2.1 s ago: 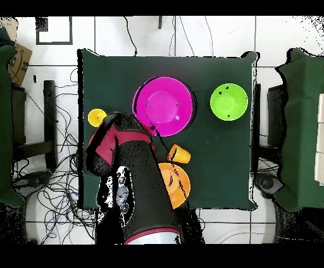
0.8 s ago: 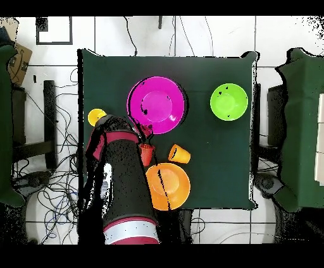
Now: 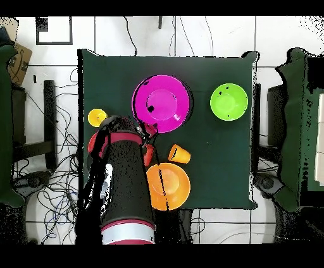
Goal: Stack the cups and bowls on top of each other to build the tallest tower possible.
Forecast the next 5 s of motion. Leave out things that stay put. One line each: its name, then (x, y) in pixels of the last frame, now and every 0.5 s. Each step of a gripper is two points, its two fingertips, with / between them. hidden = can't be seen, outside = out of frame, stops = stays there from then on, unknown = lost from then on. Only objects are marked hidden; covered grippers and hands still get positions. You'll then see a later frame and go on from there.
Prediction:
large magenta bowl: (161, 104) (167, 101) (167, 99) (162, 99) (159, 99) (159, 99) (159, 99) (161, 99) (160, 95) stops
gripper: (155, 126)/(155, 126) (160, 123)/(160, 123) (160, 121)/(160, 121) (156, 122)/(156, 122) (154, 121)/(154, 121) (153, 121)/(153, 121) (153, 121)/(153, 121) (154, 121)/(154, 121) (152, 124)/(157, 118) stops

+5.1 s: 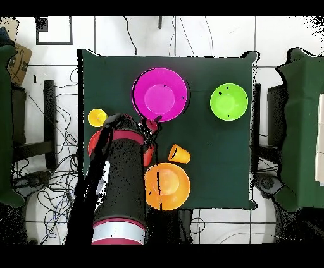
large magenta bowl: (160, 95) (160, 95) (160, 95) (160, 95) (160, 94) (172, 70) (192, 35) hidden hidden hidden hidden
blue bowl: hidden hidden hidden hidden hidden (168, 81) (182, 60) (188, 63) stops
small dark pink bowl: hidden hidden hidden hidden hidden (160, 99) (155, 108) stops
gripper: (154, 124)/(160, 118) (153, 125)/(159, 119) (151, 126)/(157, 119) (152, 128)/(157, 121) (158, 131)/(163, 125) (164, 136)/(170, 130) (166, 139)/(172, 133) (197, 141)/(206, 138) (224, 162)/(232, 159) (221, 161)/(228, 155) (212, 159)/(220, 154)

